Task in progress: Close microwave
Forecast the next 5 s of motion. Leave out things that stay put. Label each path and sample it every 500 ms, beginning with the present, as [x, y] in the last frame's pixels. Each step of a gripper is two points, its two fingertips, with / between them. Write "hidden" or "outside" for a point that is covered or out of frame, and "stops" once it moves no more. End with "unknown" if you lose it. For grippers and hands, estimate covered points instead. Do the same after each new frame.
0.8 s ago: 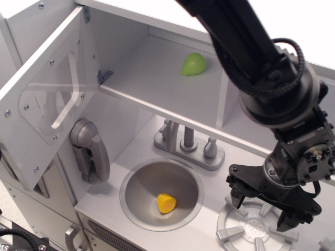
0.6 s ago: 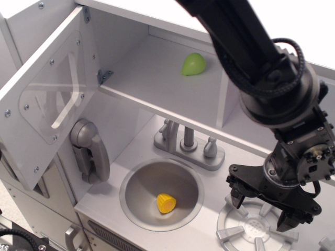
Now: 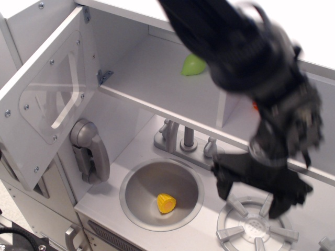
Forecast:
white microwave door: [47, 96] [47, 96] [47, 96] [47, 96] [47, 96] [49, 97] [63, 95] [96, 89] [128, 83] [144, 79] [147, 76]
black robot gripper: [224, 199]/[273, 219] [189, 133]/[246, 145] [121, 80]/[181, 92] [61, 73]/[115, 83] [1, 66]/[50, 75] [8, 78]/[61, 90] [34, 92]/[90, 105] [88, 109]/[146, 121] [142, 126]/[201, 136] [130, 160]/[182, 176] [108, 121]/[156, 128]

